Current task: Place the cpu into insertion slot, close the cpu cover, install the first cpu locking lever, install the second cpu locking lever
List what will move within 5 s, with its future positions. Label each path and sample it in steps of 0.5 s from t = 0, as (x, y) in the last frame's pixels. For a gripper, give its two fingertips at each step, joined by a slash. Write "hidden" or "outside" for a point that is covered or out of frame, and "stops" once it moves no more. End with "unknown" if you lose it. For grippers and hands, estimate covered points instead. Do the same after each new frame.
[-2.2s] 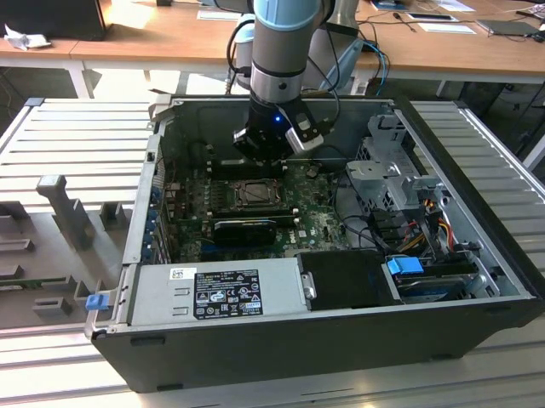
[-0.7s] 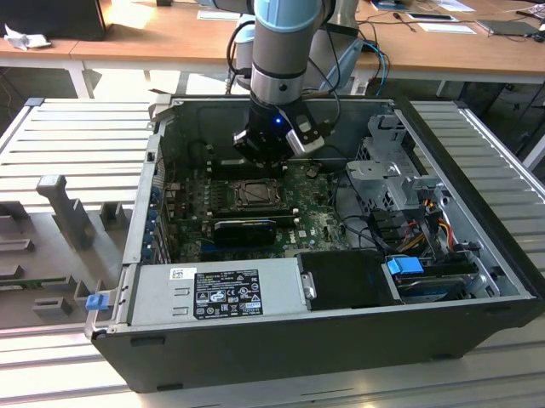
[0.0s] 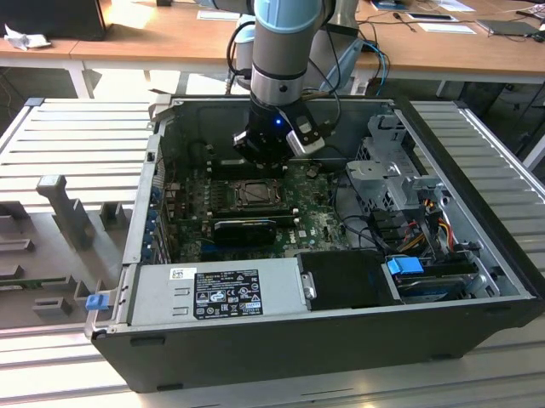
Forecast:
gripper: (266, 177)/(266, 177) (266, 178)/(266, 178) (266, 175)/(266, 175) (267, 173)/(267, 173) (267, 176)/(267, 176) (268, 179)/(268, 179) (268, 184)/(268, 184) (269, 183)/(269, 183) (269, 187)/(269, 187) (270, 193)/(270, 193) (269, 198)/(269, 198)

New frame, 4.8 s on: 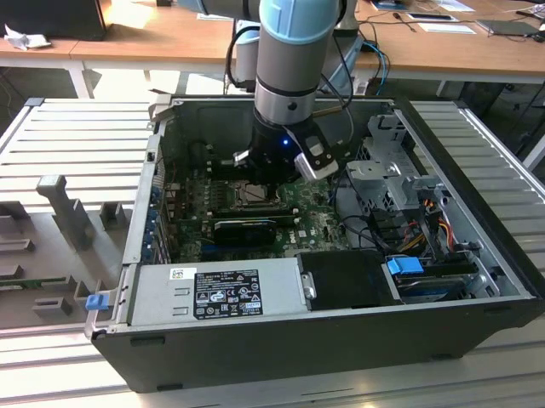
gripper: (270, 197)/(270, 197) (266, 199)/(266, 199) (250, 200)/(250, 200) (246, 203)/(246, 203) (245, 208)/(245, 208) (240, 208)/(240, 208) (235, 206)/(235, 206) stops

